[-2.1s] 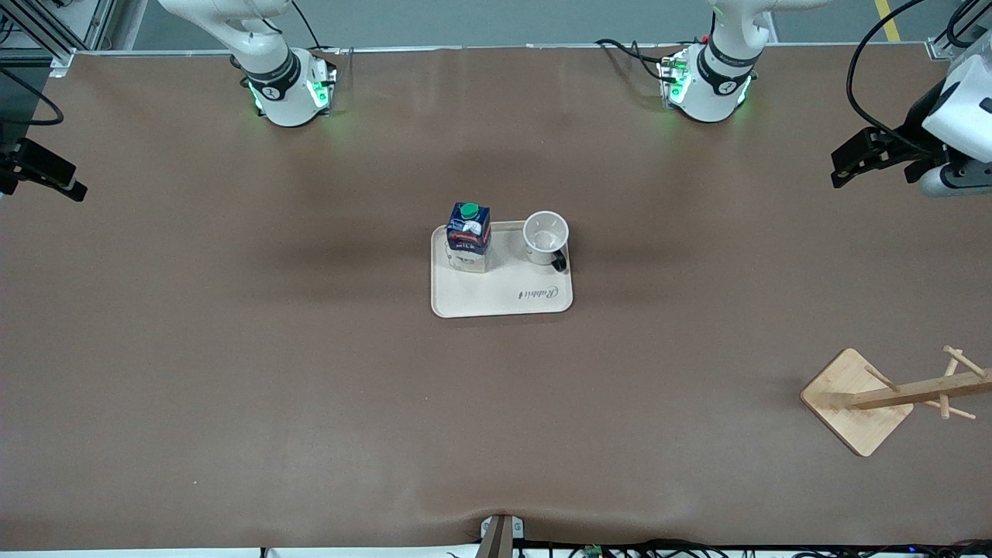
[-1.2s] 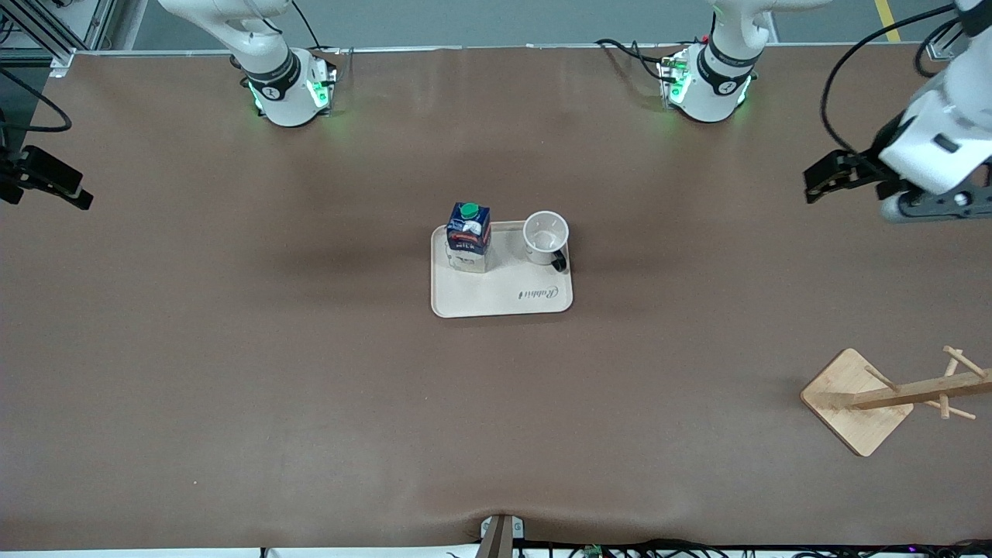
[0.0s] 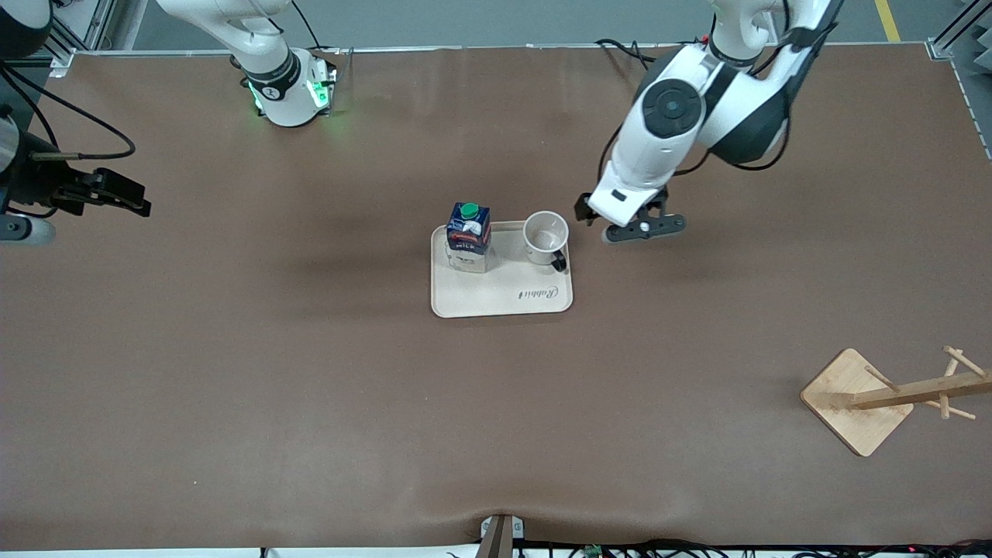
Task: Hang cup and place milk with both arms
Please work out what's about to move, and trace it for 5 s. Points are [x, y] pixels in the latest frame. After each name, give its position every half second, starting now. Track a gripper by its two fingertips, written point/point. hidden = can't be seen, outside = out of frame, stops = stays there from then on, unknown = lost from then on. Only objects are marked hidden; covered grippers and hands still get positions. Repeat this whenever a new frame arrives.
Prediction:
white smiley cup: [546, 239] [546, 239] [545, 241] [544, 251] [580, 261] [670, 276] [776, 285] [853, 292] [878, 301] [903, 310] [923, 317]
robot's left gripper: [588, 221]/[634, 213] [555, 231]/[588, 218] [549, 240]/[568, 229] [556, 242]/[558, 241] [598, 248]/[600, 247] [695, 270]/[698, 269] [814, 285]/[818, 285] [896, 299]/[899, 299] [933, 315]/[936, 317] [949, 327]/[953, 329] [964, 326]/[968, 327]
robot's right gripper: [85, 209]/[147, 210] [116, 205]/[175, 205] [95, 222]/[162, 222] [84, 268]/[153, 268] [45, 269]/[117, 272] [46, 289]/[112, 295] [49, 305]/[110, 313] [70, 293]/[125, 300] [85, 300]/[137, 308] [191, 290]/[240, 299] [269, 274]/[315, 289]

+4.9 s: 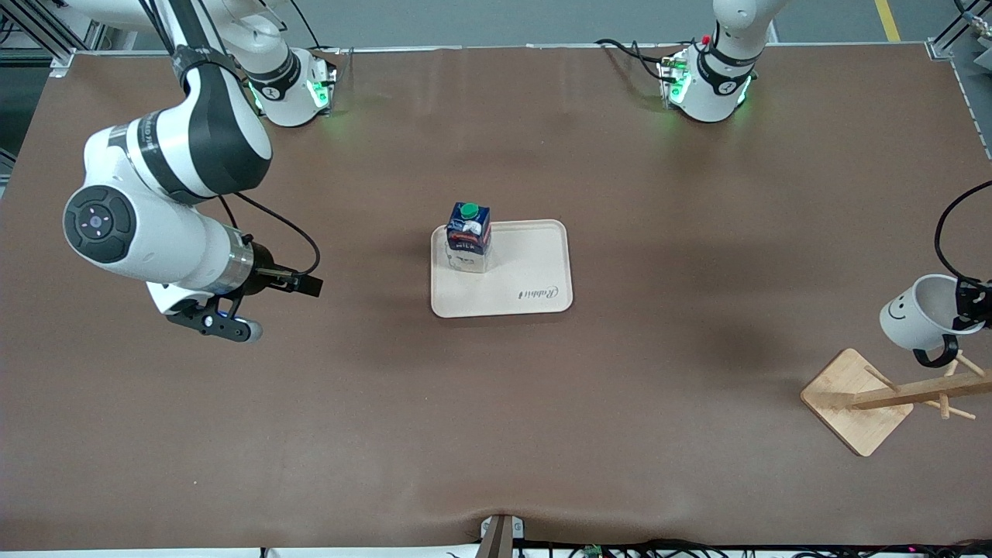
white smiley cup: [921, 316] [928, 320] [929, 365] [930, 381] [929, 363] stops
blue milk carton: [468, 237] [468, 237] [468, 237] [468, 240] [467, 246] [429, 257] [317, 276] [244, 282] [222, 280] [206, 279] [206, 278]
robot's left gripper: [958, 326]/[962, 327] [966, 329]/[970, 330] [962, 335]/[975, 339] [938, 333]/outside [917, 296]/[982, 296] [922, 267]/[990, 259] [898, 247]/[971, 240] [862, 190]/[934, 184] [860, 170]/[929, 163] stops
robot's right gripper: [267, 275]/[314, 288] [300, 267]/[344, 282] [409, 232]/[453, 246] [448, 216]/[491, 227] [449, 219]/[480, 227] [416, 227]/[443, 237] [270, 257]/[296, 269] [194, 267]/[220, 276] [172, 266]/[197, 271] [167, 264]/[194, 269] [153, 254]/[198, 261]

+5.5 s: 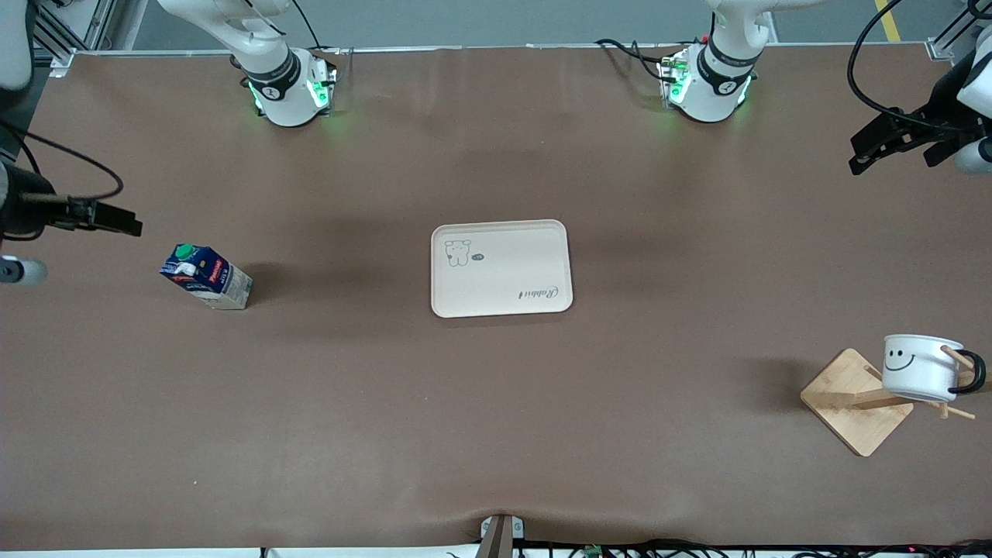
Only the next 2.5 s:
robot's right gripper: [80, 225]/[140, 230] [65, 205]/[130, 201] [58, 179]/[124, 171] [46, 189]/[112, 183] [33, 186]/[101, 180] [20, 176]/[88, 173]

